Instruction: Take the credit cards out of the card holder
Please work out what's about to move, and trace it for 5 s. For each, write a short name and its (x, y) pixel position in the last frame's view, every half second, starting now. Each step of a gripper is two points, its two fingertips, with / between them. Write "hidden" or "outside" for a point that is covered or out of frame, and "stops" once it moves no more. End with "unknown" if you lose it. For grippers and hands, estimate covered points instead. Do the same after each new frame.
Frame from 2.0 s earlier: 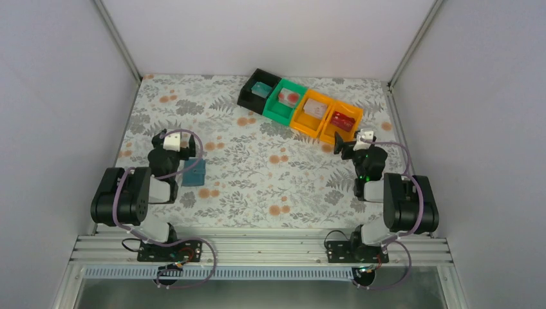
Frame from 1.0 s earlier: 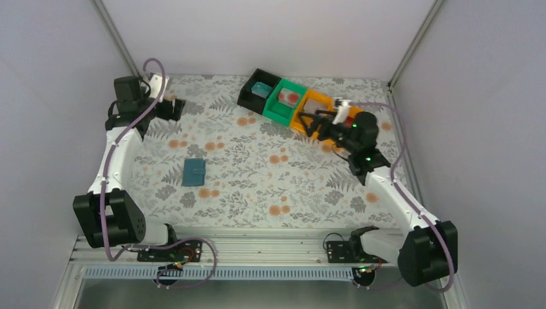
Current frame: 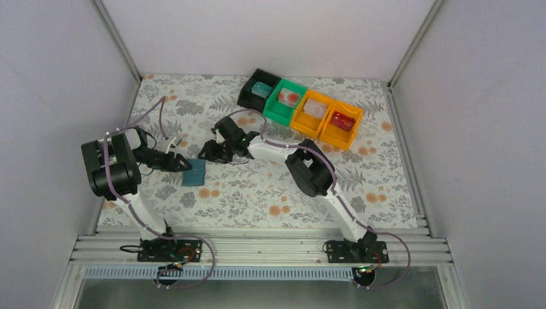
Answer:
blue card holder: (194, 172) (188, 172) (197, 129) (209, 89) (213, 100) (215, 113) (220, 122) (218, 115) (206, 97) stops
robot's left gripper: (183, 167)/(191, 168) (193, 163)/(194, 163) (187, 123)/(189, 124) (215, 71)/(217, 75) (220, 81)/(221, 84) (213, 93)/(218, 112) (214, 116)/(216, 130) (211, 112)/(212, 114) (203, 99)/(205, 101) stops
robot's right gripper: (198, 157)/(208, 160) (195, 162)/(199, 163) (208, 123)/(221, 122) (222, 111)/(236, 91) (217, 116)/(219, 110) (225, 130)/(225, 127) (231, 137)/(231, 133) (242, 110)/(251, 100) (213, 98)/(223, 93) (204, 94)/(212, 91) (211, 93)/(212, 93)

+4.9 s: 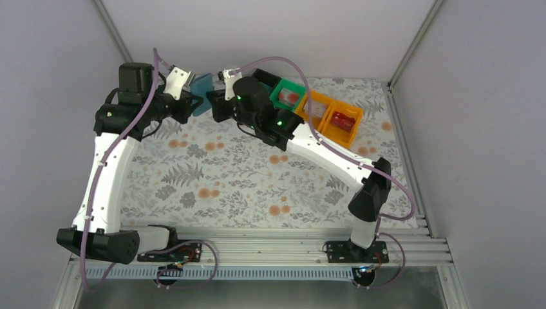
blue card holder: (202, 94) (214, 103) (224, 112) (228, 118) (226, 121) (227, 116) (230, 105) (231, 94) (230, 90) (231, 94) (234, 93)
robot's left gripper: (199, 98)/(202, 100) (209, 107)/(212, 109) (221, 114)/(222, 117) (225, 121)/(225, 125) (224, 122)/(224, 125) (215, 96)/(230, 117) (220, 97)/(233, 116) (219, 85)/(235, 105) (211, 76)/(232, 97) (203, 78)/(224, 105) (205, 67)/(227, 93)
robot's right gripper: (209, 94)/(210, 93) (245, 96)/(250, 95) (248, 113)/(256, 99) (244, 114)/(247, 103) (239, 114)/(239, 111) (238, 113)/(239, 112) (240, 103)/(240, 103) (239, 93)/(240, 93) (235, 90)/(236, 89) (243, 93)/(244, 92) (244, 89)/(245, 88)

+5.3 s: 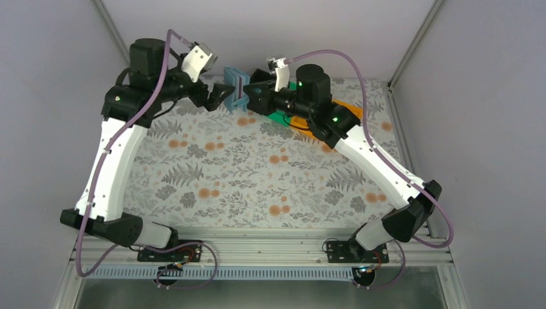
blue card holder: (236, 90) (239, 90) (233, 90) (226, 96) (219, 102) (217, 98) (222, 102) (231, 123) (232, 133) (230, 127) (229, 122)
red credit card: hidden hidden hidden hidden hidden (217, 96) (225, 106) (236, 126) (238, 133) (234, 127) (232, 124)
robot's left gripper: (211, 66)/(234, 89) (210, 63)/(235, 85) (203, 67)/(228, 85) (216, 86)/(227, 102) (216, 99)/(217, 100) (206, 90)/(207, 90) (211, 96)/(213, 98) (171, 96)/(188, 106) (201, 97)/(212, 110) (224, 123)/(229, 130) (222, 125)/(224, 130)
robot's right gripper: (244, 88)/(245, 88) (245, 90)/(245, 89) (245, 91)/(246, 91) (239, 97)/(240, 96) (238, 109)/(243, 95) (214, 119)/(228, 95) (227, 112)/(229, 110) (240, 130)/(241, 129) (243, 141)/(246, 141) (234, 132)/(236, 132) (233, 130)/(234, 129)

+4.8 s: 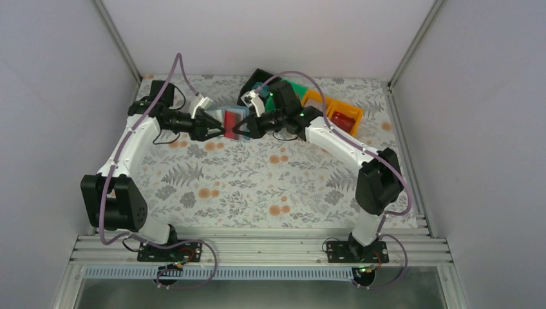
blue card holder: (229, 122) (229, 120) (228, 120) (231, 119) (237, 127) (239, 145) (235, 150) stops
red credit card: (231, 125) (233, 123) (232, 123) (228, 121) (218, 116) (209, 106) (217, 97) (241, 109) (251, 118) (260, 112) (278, 100)
robot's left gripper: (220, 125)/(225, 131) (226, 125)/(226, 126) (225, 125)/(225, 125) (223, 125)/(223, 125) (210, 120)/(210, 120) (198, 109)/(199, 110) (207, 100)/(208, 101) (235, 109)/(235, 110) (244, 120)/(244, 121) (247, 85)/(257, 120) (260, 69)/(262, 96)
robot's right gripper: (233, 130)/(235, 129) (234, 129)/(235, 127) (241, 130)/(243, 124) (245, 125)/(245, 124) (257, 124)/(258, 123) (250, 151)/(251, 151) (255, 138)/(262, 141) (280, 107)/(289, 77) (254, 119)/(256, 102) (271, 103)/(271, 102) (295, 100)/(295, 99)

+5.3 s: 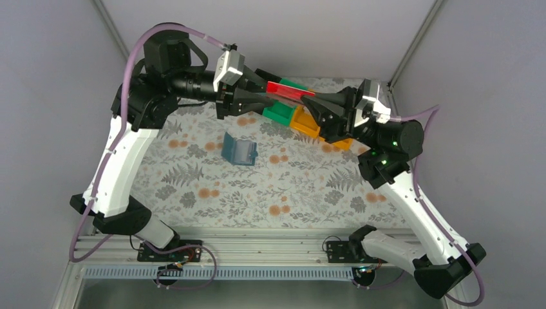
red credit card: (290, 91) (289, 88) (270, 110) (268, 111) hidden hidden hidden hidden hidden hidden (342, 121)
robot's left gripper: (273, 90)/(272, 102) (272, 94)/(272, 96) (255, 112)/(255, 113) (255, 114)/(255, 115) (253, 107)/(256, 121) (209, 97)/(229, 118) (209, 101)/(230, 120) (208, 103)/(228, 121) (206, 102)/(226, 119) (205, 103)/(226, 119) (209, 115)/(229, 129)
robot's right gripper: (303, 96)/(304, 95) (295, 92)/(299, 79) (279, 110)/(292, 77) (267, 119)/(270, 105) (271, 115)/(272, 114) (338, 106)/(338, 106) (348, 111)/(349, 110) (342, 117)/(342, 116) (342, 114)/(342, 113) (339, 121)/(342, 114) (346, 104)/(352, 95)

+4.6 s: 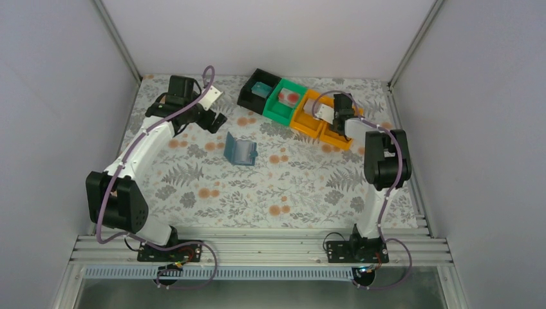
blue card holder: (239, 150) (239, 150) (241, 150) (241, 136) (247, 105) (247, 98) (251, 101) (253, 101) (254, 100) (256, 103) (252, 104)
robot's left gripper: (205, 102)/(226, 119) (213, 126)/(233, 137) (221, 142)/(239, 147) (234, 149)/(235, 149) (237, 103)/(238, 103) (236, 95)/(236, 96) (242, 101)/(242, 102) (244, 98)/(245, 101) (246, 89)/(261, 116) (244, 94)/(249, 106) (238, 100)/(239, 101)
robot's right gripper: (339, 122)/(343, 113) (344, 88)/(353, 80) (253, 122)/(263, 118) (255, 139)/(266, 136) (262, 123)/(276, 107) (266, 119)/(280, 97) (262, 112)/(269, 96) (253, 103)/(254, 101) (251, 98)/(254, 97) (253, 100)/(256, 99) (260, 114)/(271, 102)

